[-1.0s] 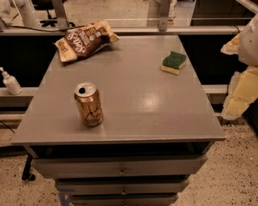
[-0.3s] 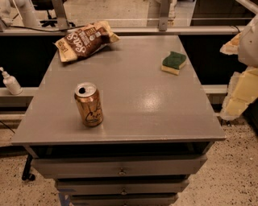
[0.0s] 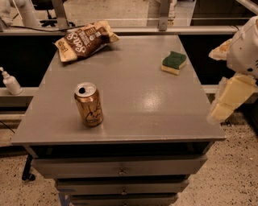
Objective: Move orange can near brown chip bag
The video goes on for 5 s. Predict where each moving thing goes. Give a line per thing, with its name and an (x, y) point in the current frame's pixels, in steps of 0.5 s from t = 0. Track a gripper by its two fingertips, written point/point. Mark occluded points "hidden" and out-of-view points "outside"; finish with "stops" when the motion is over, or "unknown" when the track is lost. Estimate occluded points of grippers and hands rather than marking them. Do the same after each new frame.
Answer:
orange soda can: (89, 105) (89, 105) (89, 105) (89, 105) (89, 105) (89, 105) (89, 103) (98, 96) (105, 90) (106, 84) (110, 64)
robot gripper with yellow fingers: (211, 121)/(209, 55) (172, 129)/(175, 69) (139, 130)/(149, 76) (109, 127)/(127, 79) (92, 124)/(114, 81) (81, 121)/(106, 83) (81, 111)/(94, 89) (90, 102)/(102, 83) (98, 96)/(110, 77) (99, 90)/(110, 71) (104, 70)/(114, 52)

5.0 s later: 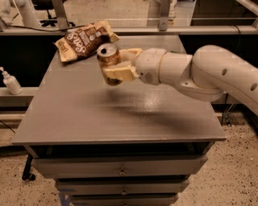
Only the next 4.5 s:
orange soda can: (110, 64) (115, 49) (117, 39) (117, 36) (119, 37) (120, 38) stops
robot gripper with yellow fingers: (104, 70)/(114, 52) (108, 54)/(118, 38) (110, 41)/(120, 31) (111, 39)/(120, 29) (112, 38)/(121, 30) (113, 39)/(122, 31) (114, 39)/(123, 31) (107, 47)/(131, 30) (106, 52)/(136, 31) (119, 53)/(151, 28)

